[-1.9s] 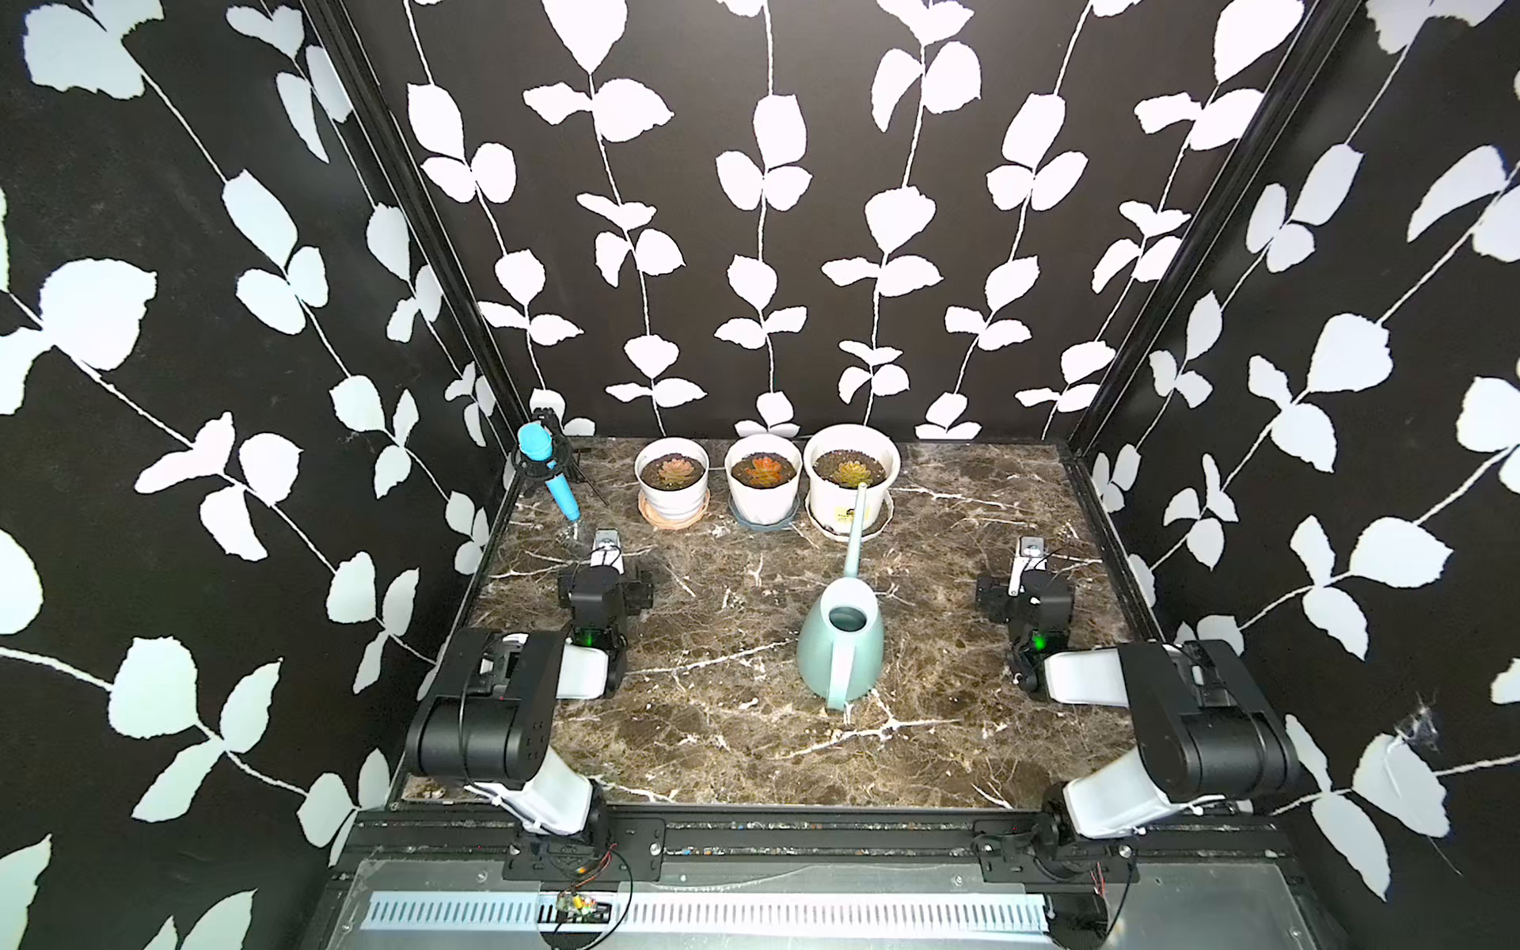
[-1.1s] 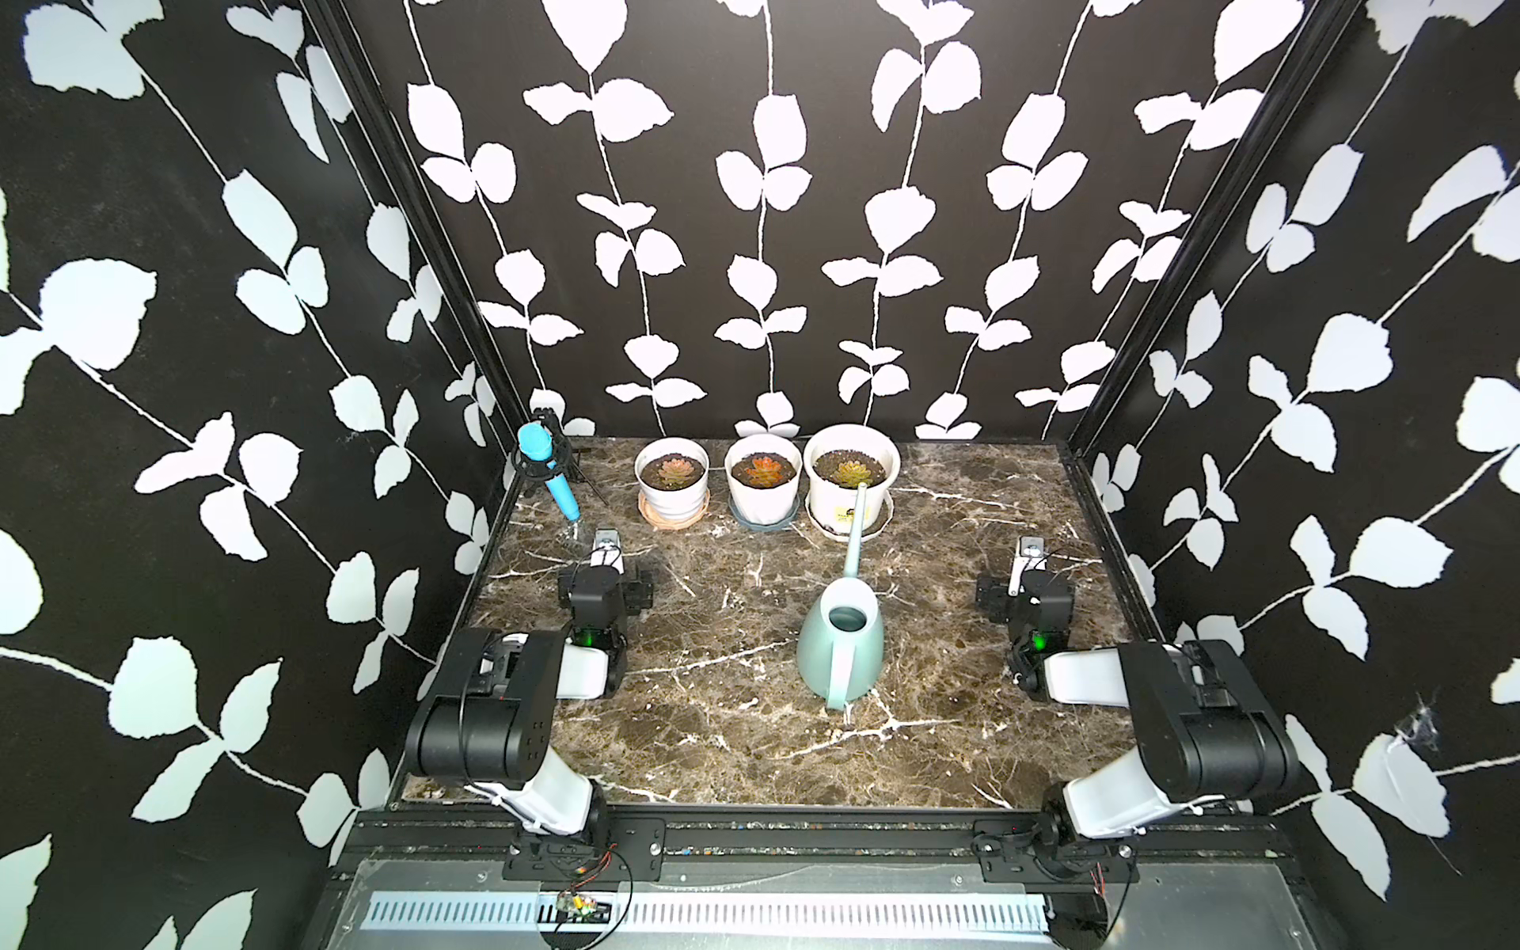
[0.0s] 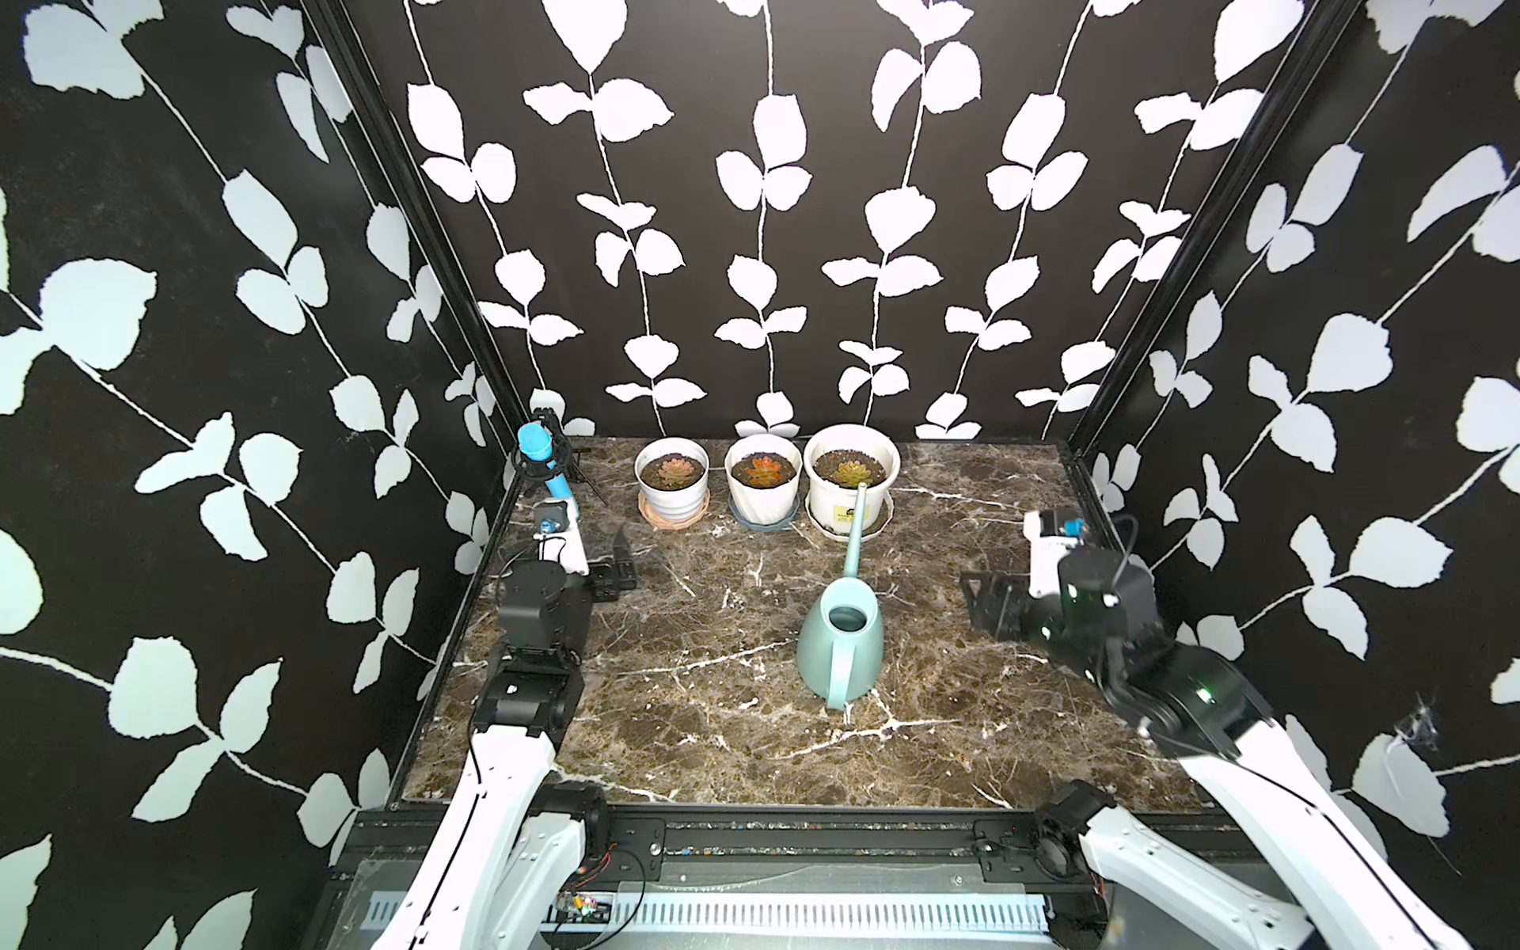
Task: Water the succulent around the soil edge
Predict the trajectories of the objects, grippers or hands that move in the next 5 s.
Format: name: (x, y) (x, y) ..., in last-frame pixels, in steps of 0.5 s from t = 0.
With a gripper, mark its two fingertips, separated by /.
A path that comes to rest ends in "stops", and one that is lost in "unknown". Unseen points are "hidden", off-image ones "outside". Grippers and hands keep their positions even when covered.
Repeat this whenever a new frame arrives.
mint green watering can: (841, 634) (841, 634) (841, 634) (841, 634) (841, 634) (841, 634) (841, 634) (841, 633) (841, 632) (867, 639) (914, 672)
robot's left gripper: (554, 534)/(622, 528) (585, 541)/(649, 542) (596, 543)/(659, 545) (600, 545)/(662, 548) (603, 546)/(665, 550) (606, 547)/(668, 551) (610, 548)/(672, 553) stops
robot's right gripper: (960, 576)/(1005, 580) (837, 676)/(888, 668) (819, 660)/(865, 662) (812, 674)/(856, 676) (818, 681)/(857, 682) (821, 676)/(852, 679) (822, 665)/(848, 668) (830, 662)/(847, 665) (837, 662)/(854, 664) (870, 668)/(887, 669) (911, 665)/(928, 662)

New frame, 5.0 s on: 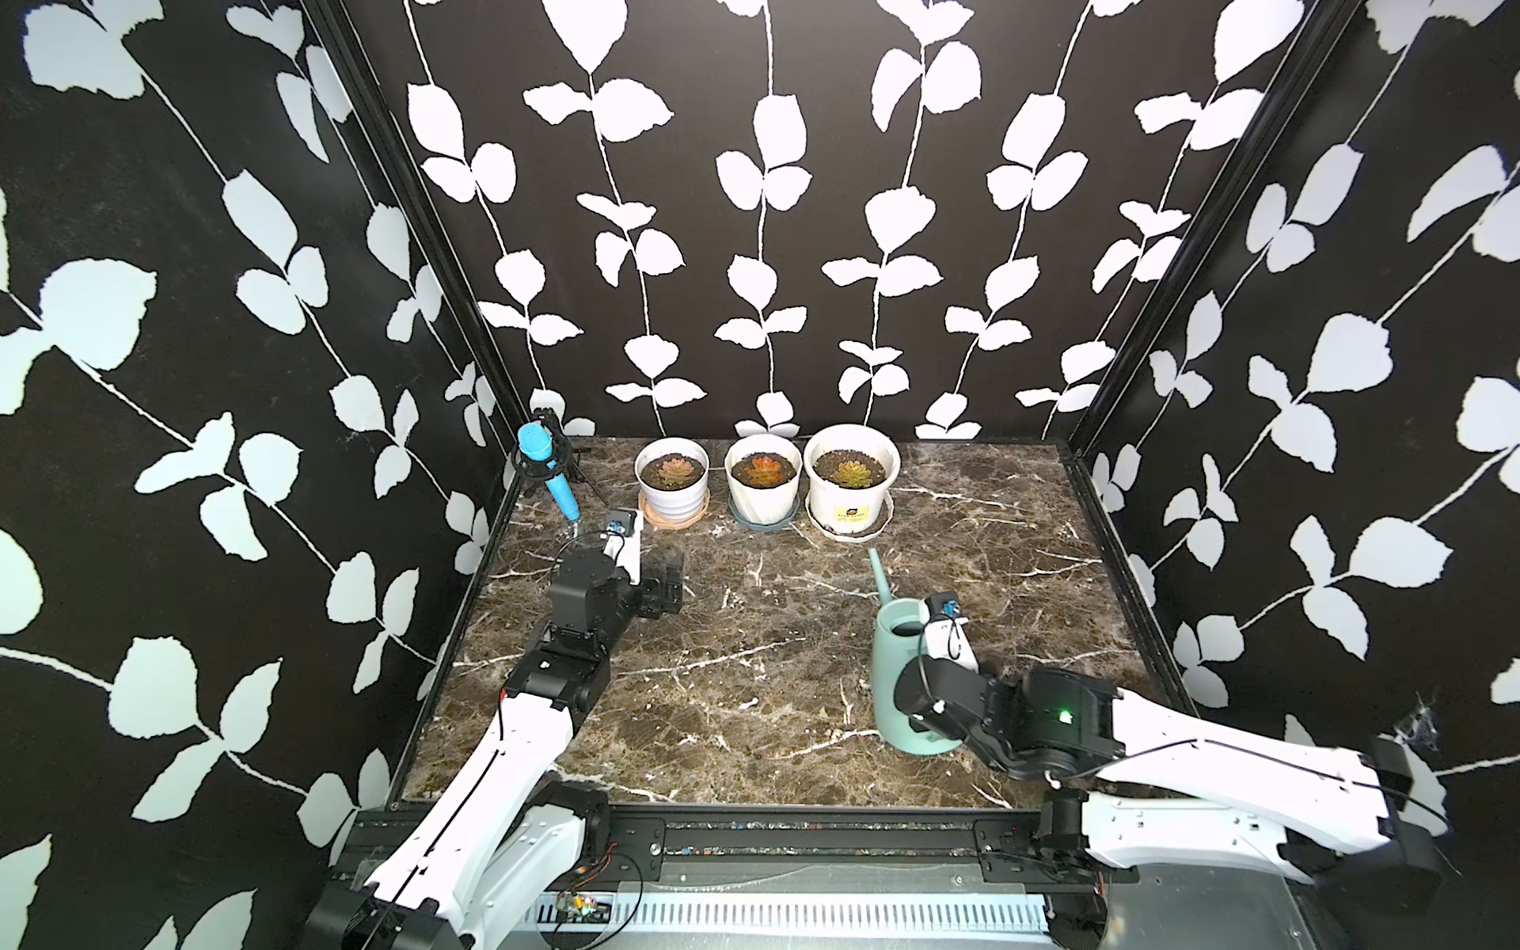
mint green watering can: (914, 672) (927, 646) (929, 615) (921, 594) (914, 591) (899, 571) (889, 553) (890, 542) (885, 536) stops
robot's right gripper: (911, 665)/(928, 662) (941, 654)/(957, 649) (931, 618)/(948, 611) (920, 585)/(937, 579) (908, 568)/(925, 564) (897, 538)/(913, 535) (878, 522)/(894, 519) (883, 513)/(899, 510) (875, 509)/(891, 507) (873, 499)/(889, 497) (880, 494)/(895, 494)

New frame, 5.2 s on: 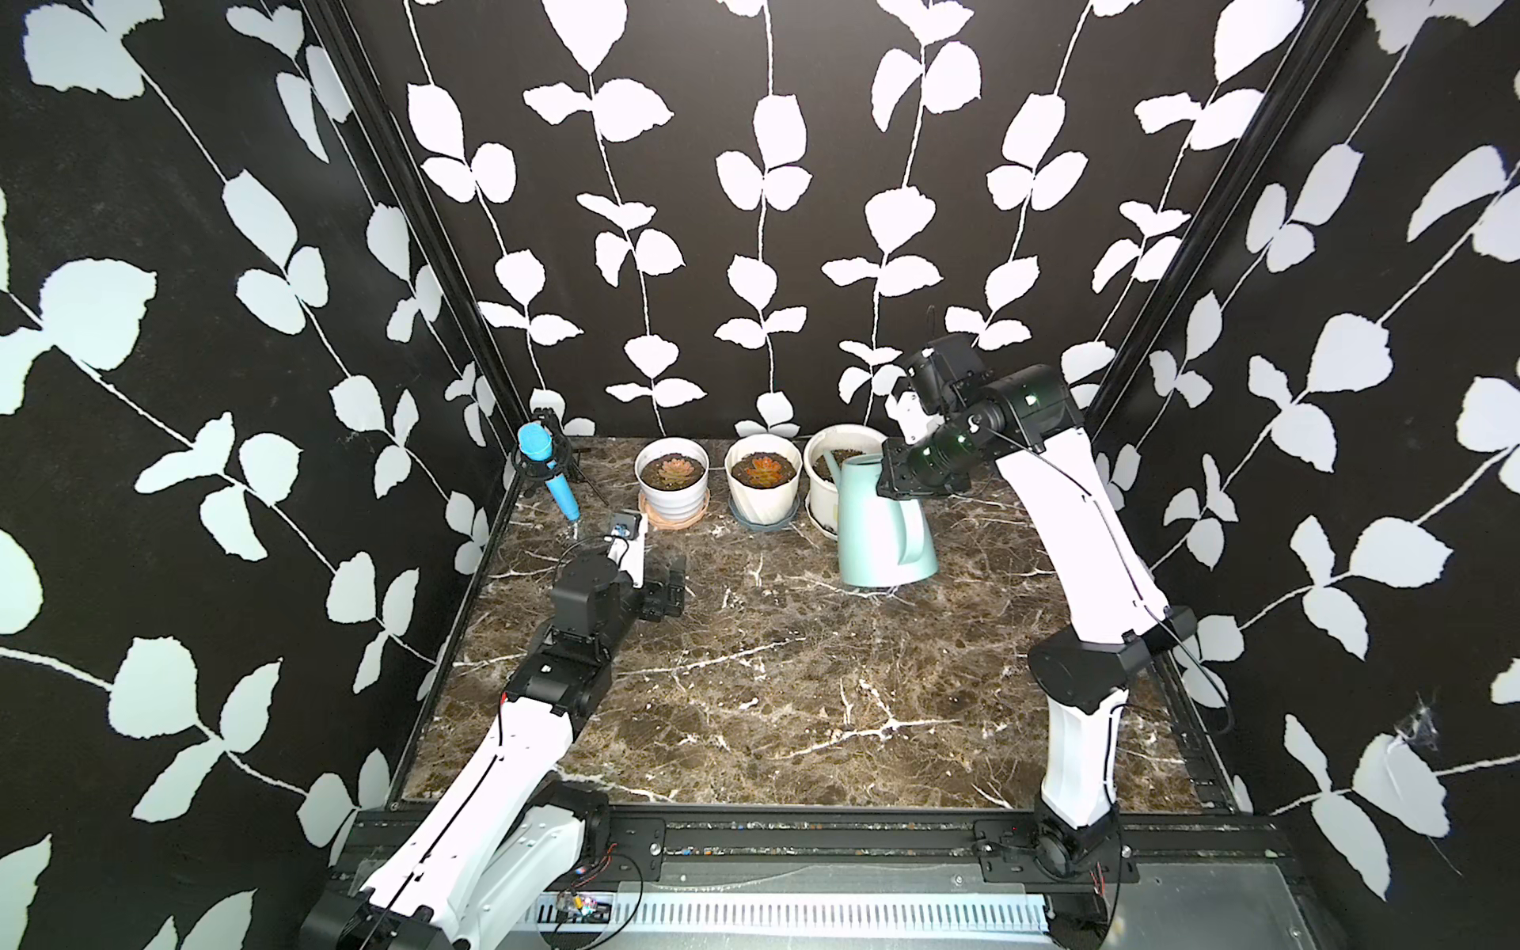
mint green watering can: (881, 522) (879, 510) (881, 499) (883, 499) (892, 502) (903, 515) (910, 520) (919, 524) (927, 528) (934, 539) (936, 549)
robot's right gripper: (880, 490)/(895, 491) (881, 481)/(896, 482) (884, 470)/(899, 472) (886, 476)/(900, 478) (896, 476)/(911, 477) (903, 489)/(919, 490) (912, 489)/(927, 490) (921, 493)/(936, 494) (926, 498)/(942, 499) (935, 513)/(951, 514) (938, 523)/(954, 524)

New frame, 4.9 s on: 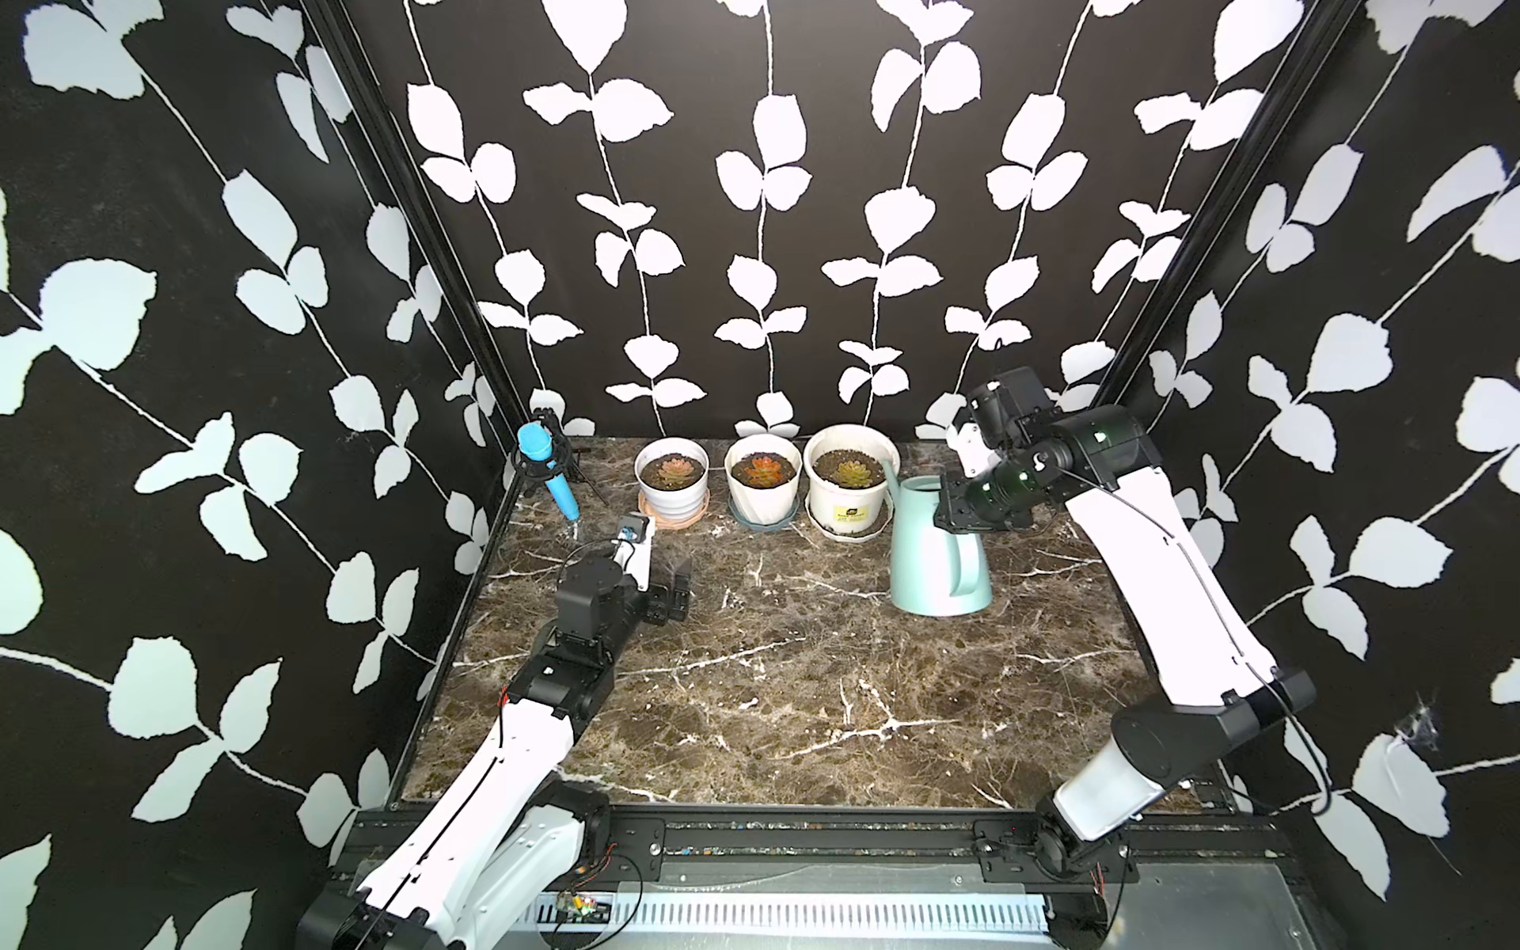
mint green watering can: (936, 546) (936, 556) (926, 568) (917, 575) (904, 562) (881, 551) (846, 541) (834, 537) (823, 547) stops
robot's right gripper: (937, 520)/(953, 521) (939, 530)/(955, 531) (928, 546)/(944, 546) (920, 551)/(936, 551) (905, 535)/(921, 535) (880, 527)/(896, 526) (853, 518)/(867, 517) (845, 519)/(858, 517) (826, 526)/(840, 523) (820, 523)/(834, 521) (805, 511)/(819, 508)

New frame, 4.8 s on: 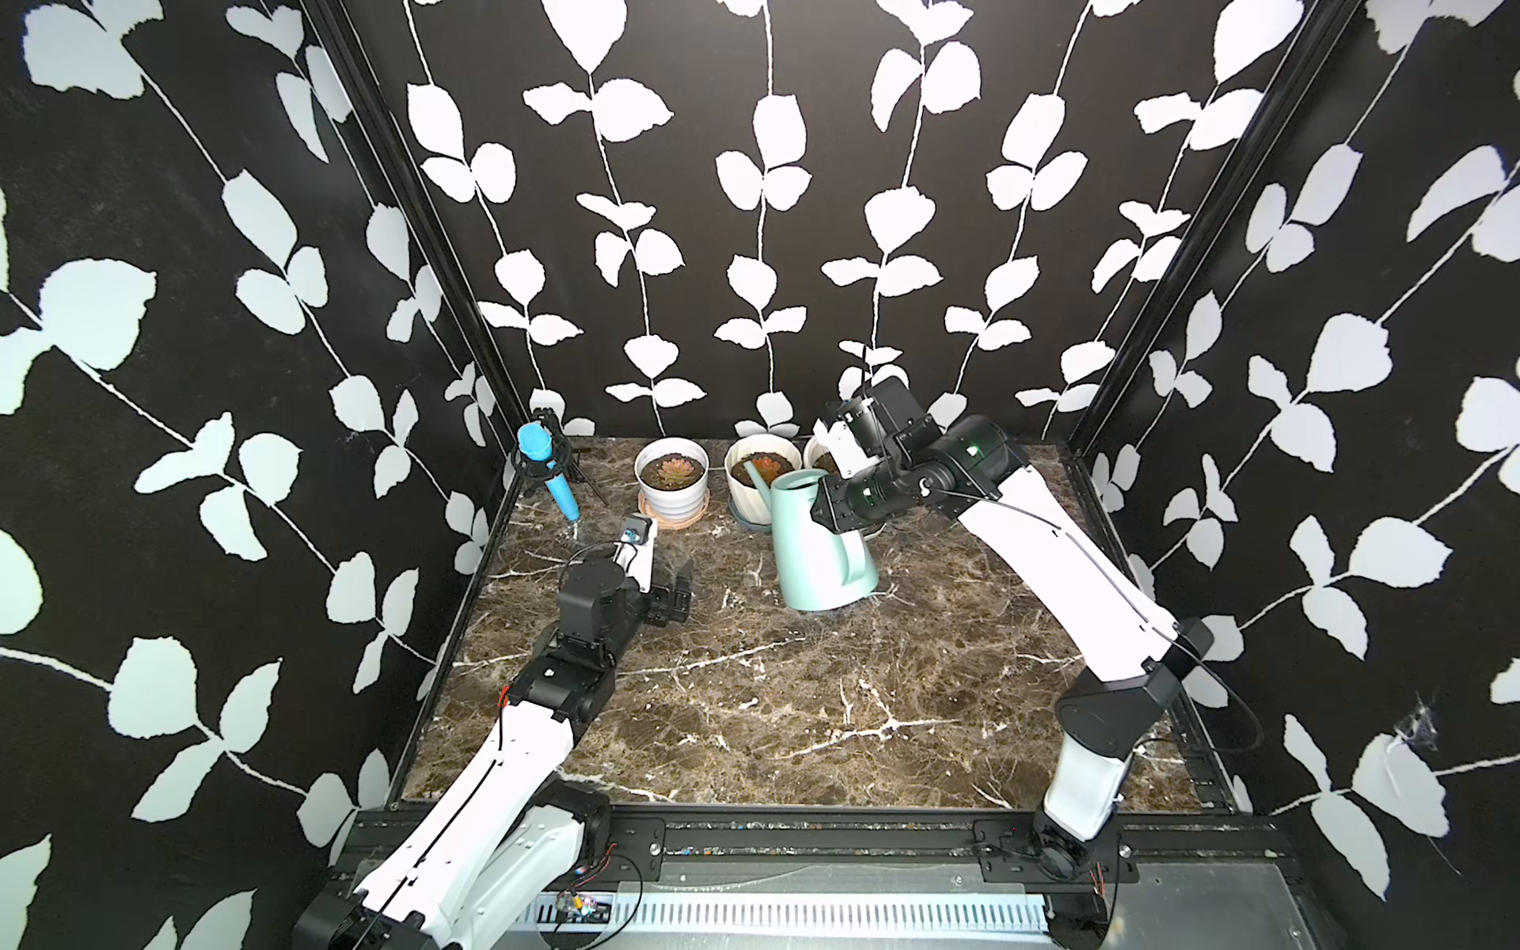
mint green watering can: (817, 539) (808, 541) (803, 538) (798, 535) (796, 527) (798, 514) (800, 504) (807, 503) (818, 508) (831, 518) (837, 527)
robot's right gripper: (813, 515)/(827, 513) (800, 516)/(815, 513) (794, 507)/(808, 504) (792, 508)/(806, 505) (793, 501)/(807, 500) (795, 483)/(809, 484) (800, 474)/(814, 475) (807, 478)/(821, 479) (820, 481)/(834, 481) (831, 491)/(845, 492) (836, 502)/(850, 502)

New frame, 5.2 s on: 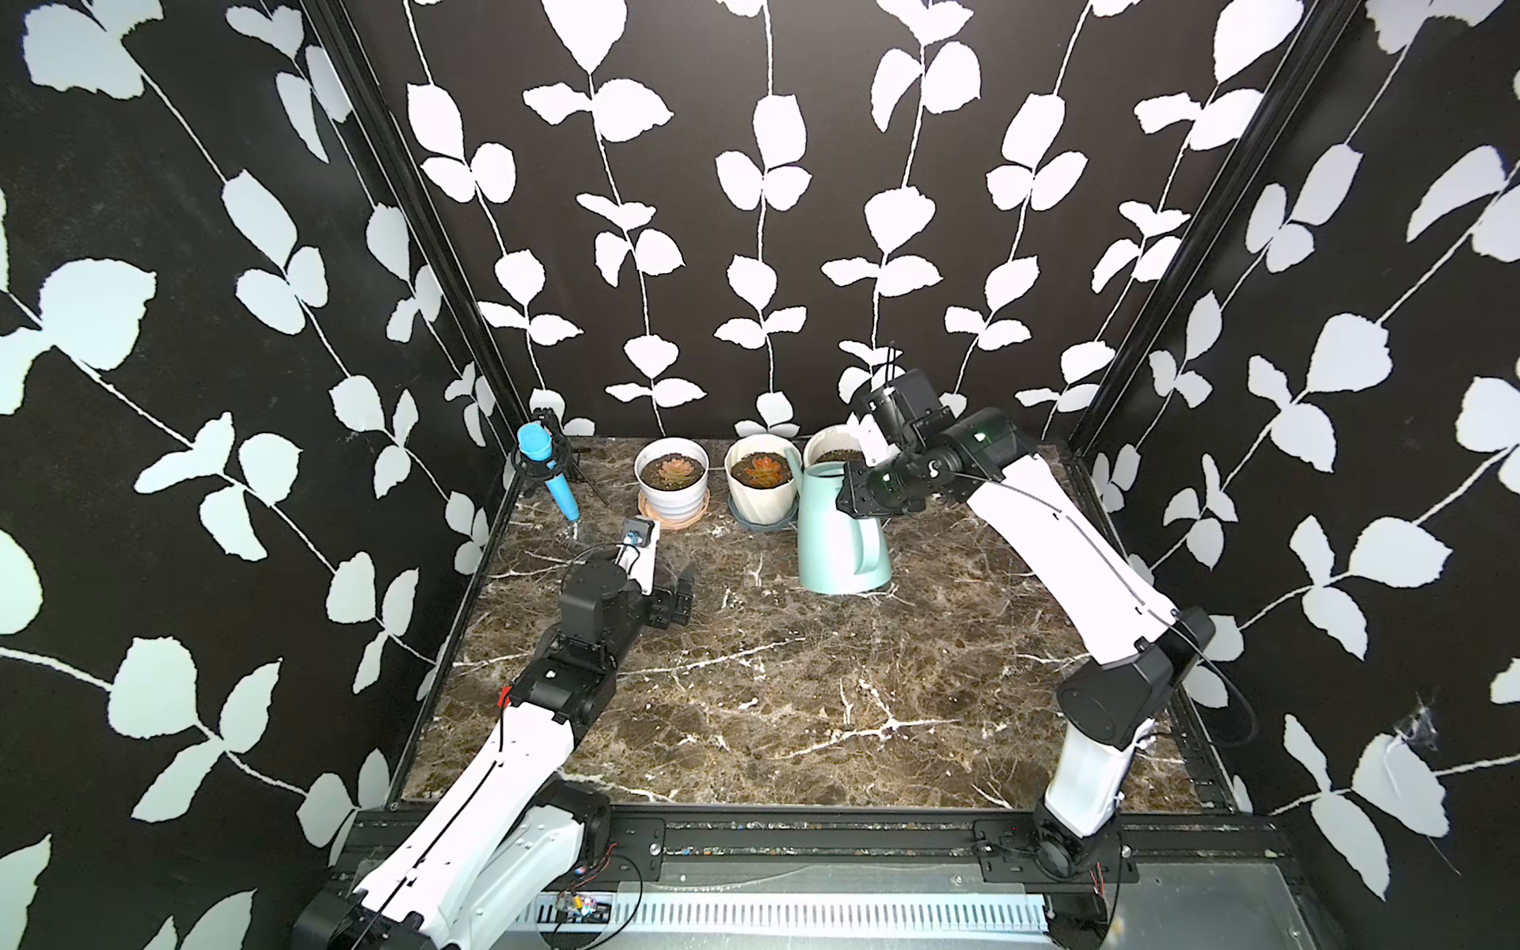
mint green watering can: (838, 530) (836, 539) (846, 543) (851, 545) (853, 547) (853, 556) (838, 570) (826, 577) (820, 557) (814, 565) (779, 587)
robot's right gripper: (838, 504)/(852, 504) (836, 516)/(851, 515) (845, 521)/(859, 520) (848, 521)/(862, 520) (850, 521)/(865, 520) (848, 533)/(863, 532) (836, 548)/(850, 545) (821, 552)/(836, 549) (811, 530)/(825, 528) (811, 539)/(826, 536) (775, 600)/(789, 591)

